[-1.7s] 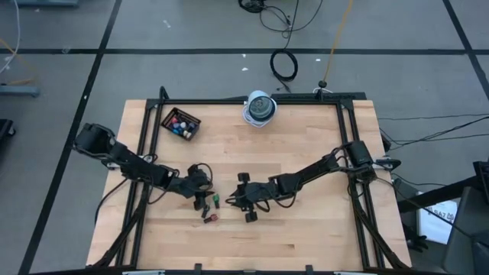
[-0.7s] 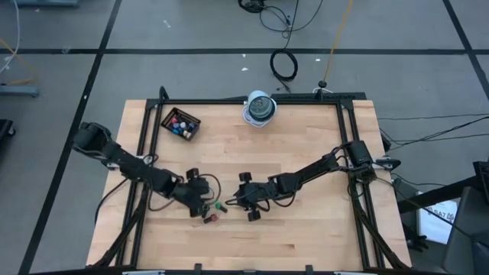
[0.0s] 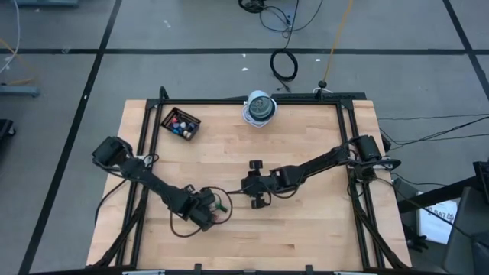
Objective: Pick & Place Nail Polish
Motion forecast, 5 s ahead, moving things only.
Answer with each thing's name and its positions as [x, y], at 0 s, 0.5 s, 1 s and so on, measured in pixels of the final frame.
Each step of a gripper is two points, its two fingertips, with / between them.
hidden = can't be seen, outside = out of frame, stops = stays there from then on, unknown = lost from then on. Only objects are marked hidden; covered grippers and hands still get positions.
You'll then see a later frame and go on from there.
robot's left gripper: [200, 204]/[205, 212] [193, 203]/[198, 212] [192, 200]/[195, 210] [196, 196]/[197, 207] [198, 198]/[197, 208] [198, 201]/[197, 212] [201, 204]/[201, 214] [203, 199]/[204, 209] [203, 205]/[203, 206] stops

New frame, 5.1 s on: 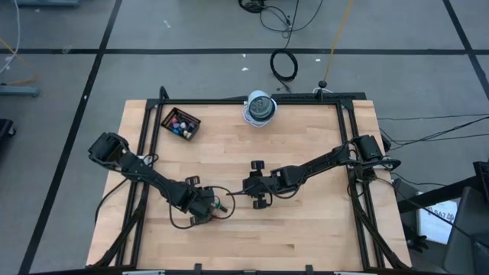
dark gray nail polish bottle: hidden hidden hidden [212, 185] [209, 165] [194, 134] [186, 127] [183, 126] hidden hidden hidden
robot's left gripper: [200, 198]/[201, 205] [202, 201]/[202, 204] [201, 197]/[201, 199] [208, 186]/[208, 188] [210, 167]/[211, 169] [203, 139]/[204, 141] [181, 121]/[182, 122] [179, 123]/[180, 124] [179, 124]/[182, 125] [176, 123]/[185, 125] [187, 124]/[195, 130]
robot's right gripper: [246, 188]/[246, 181] [246, 188]/[246, 181] [247, 188]/[246, 181] [248, 188]/[247, 181] [247, 199]/[246, 192] [249, 202]/[247, 194] [267, 182]/[267, 174] stops

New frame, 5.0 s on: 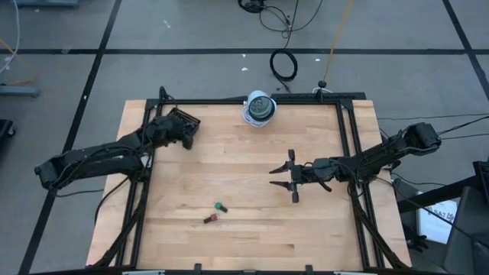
robot's left gripper: [187, 124]/[195, 130] [205, 158]/[207, 167] [208, 194]/[205, 205] [212, 210]/[212, 223] [206, 211]/[208, 223] [207, 208]/[208, 219] [208, 208]/[208, 220] [206, 213]/[206, 217] [206, 215]/[206, 216] [209, 215]/[209, 217] [211, 210]/[211, 212]

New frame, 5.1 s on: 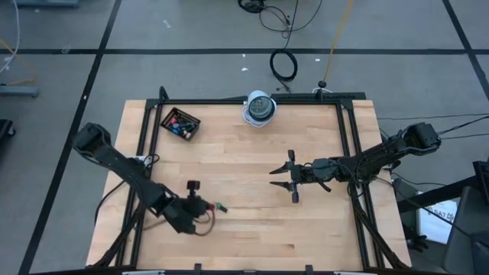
red nail polish bottle: [209, 207] [204, 185] [197, 186] [189, 200] [190, 199] [196, 155] [191, 147] [190, 143] [202, 158] [200, 153] [196, 144]
robot's left gripper: [210, 207]/[210, 209] [206, 180]/[206, 182] [202, 190]/[201, 191] [193, 203]/[191, 204] [194, 201]/[193, 203] [199, 155]/[199, 157] [188, 141]/[189, 143] [194, 144]/[195, 145] [205, 157]/[205, 159] [205, 179]/[204, 181] [206, 167]/[206, 169]

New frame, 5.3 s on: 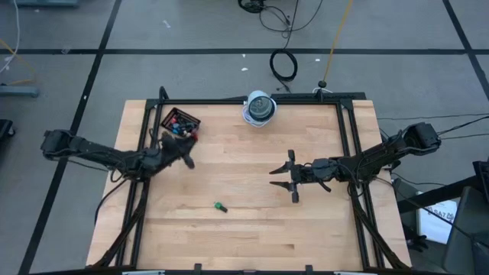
red nail polish bottle: [193, 138] [175, 121] stops
robot's left gripper: [197, 138]/[198, 139] [184, 123]/[186, 123] [180, 122]/[182, 122] [182, 124]/[189, 126] [207, 161]/[204, 171] [215, 185]/[213, 197] [222, 199]/[218, 209] [224, 197]/[221, 208] [224, 197]/[221, 207] [222, 198]/[221, 202] [216, 196]/[215, 201]

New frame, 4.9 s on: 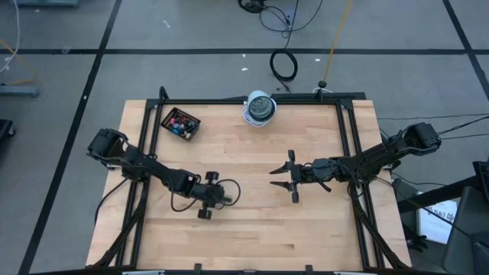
green nail polish bottle: [225, 200] [223, 199] [223, 199] [224, 197] [226, 192] [223, 182] [212, 162] [201, 142] [175, 115] [173, 119] [173, 120]
robot's left gripper: [218, 197]/[217, 202] [214, 198]/[213, 202] [215, 198]/[215, 202] [214, 196]/[214, 199] [219, 193]/[219, 197] [224, 186]/[223, 190] [205, 201]/[202, 205] [202, 146]/[204, 149] [185, 121]/[188, 122] [181, 122]/[184, 123] [179, 122]/[185, 123]

